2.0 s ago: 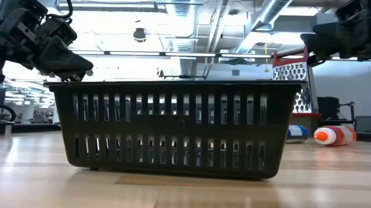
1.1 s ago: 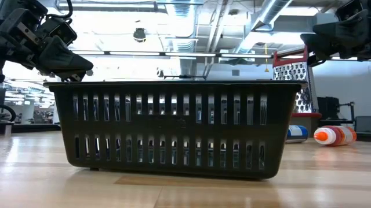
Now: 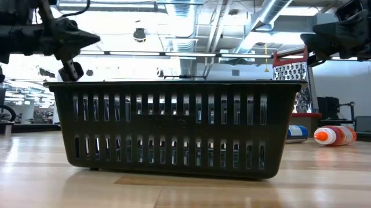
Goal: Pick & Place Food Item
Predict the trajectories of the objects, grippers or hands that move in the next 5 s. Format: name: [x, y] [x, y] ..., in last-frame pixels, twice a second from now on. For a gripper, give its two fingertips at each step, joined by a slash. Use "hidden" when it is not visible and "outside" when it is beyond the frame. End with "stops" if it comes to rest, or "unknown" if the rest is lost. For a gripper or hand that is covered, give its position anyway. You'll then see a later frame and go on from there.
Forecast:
robot's left gripper: [99, 39]/[99, 39] [105, 30]/[105, 30] outside [108, 0]/outside outside outside [97, 45]/[102, 42] [80, 80]/[96, 81] [78, 100]/[97, 101] [80, 105]/[99, 106] [87, 105]/[96, 105]
robot's right gripper: [311, 31]/[300, 38] [305, 27]/[296, 35] outside/[302, 0] outside/[300, 3] outside/[302, 1] outside outside outside outside stops

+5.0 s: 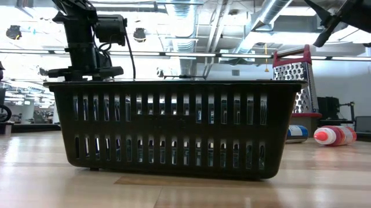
blue squeeze bottle with white cap: hidden [107, 88] [152, 69] [154, 88] hidden hidden hidden hidden hidden hidden hidden
robot's left gripper: [87, 105]/[96, 105] [105, 82]/[111, 80] [159, 48]/[163, 43] [150, 81]/[156, 81] [145, 96]/[152, 95] [144, 103]/[152, 102] [146, 103]/[156, 102] [156, 77]/[164, 76] outside outside outside
robot's right gripper: outside outside outside outside outside outside outside outside/[303, 1] outside/[288, 7] [280, 27]/[273, 39] [287, 99]/[267, 103]

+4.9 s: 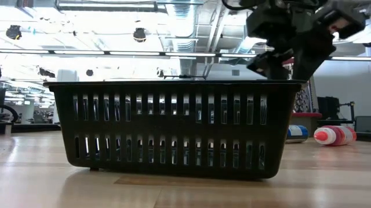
blue squeeze bottle with white cap: [292, 134] [292, 134] [292, 134] [299, 134] [278, 113] [235, 73] [194, 47] [169, 71] hidden hidden hidden
robot's right gripper: [293, 90]/[274, 97] [269, 129]/[253, 126] [265, 135]/[255, 134] [273, 144]/[264, 143] [255, 133]/[253, 132] [215, 47]/[215, 47] [184, 19]/[184, 19] [163, 46]/[163, 46] [157, 72]/[157, 72] [156, 83]/[156, 83] [156, 85]/[156, 85]

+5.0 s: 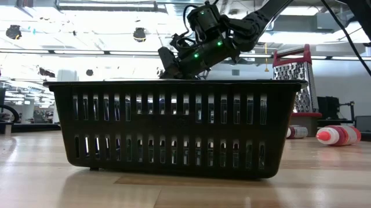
robot's right gripper: [156, 85]/[156, 85] [158, 86]/[158, 86] [152, 88]/[152, 88] [150, 86]/[152, 87] [153, 74]/[156, 76] [201, 88]/[204, 89] [251, 104]/[256, 104] [270, 121]/[278, 121] [261, 127]/[269, 128] [264, 136]/[272, 137] [266, 135]/[273, 136]

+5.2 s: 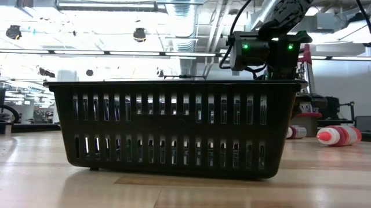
blue squeeze bottle with blue nozzle: hidden hidden [245, 54] [209, 0] [188, 18] [172, 43] [172, 65] [179, 82] hidden hidden hidden
robot's right gripper: [267, 135]/[275, 136] [274, 136]/[275, 136] [262, 42]/[264, 43] outside outside [192, 24]/[193, 25] [187, 47]/[188, 48] [191, 66]/[192, 67] [189, 78]/[190, 79] [183, 89]/[185, 90] [174, 87]/[183, 92]

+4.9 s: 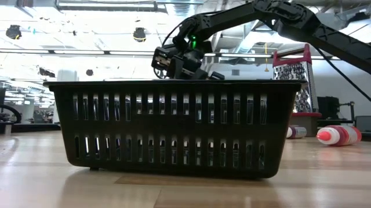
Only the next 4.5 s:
red squeeze bottle: [339, 136] [339, 136] [339, 136] [339, 136] [339, 136] [338, 136] [331, 136] [324, 135] [326, 135] [327, 136]
robot's right gripper: [176, 89]/[185, 93] [168, 87]/[177, 91] [189, 55]/[196, 60] [263, 43]/[262, 46] [334, 92]/[323, 93] [347, 125]/[335, 125] [335, 131]/[323, 130] [286, 116]/[278, 116] [311, 103]/[292, 106] [312, 131]/[290, 129]

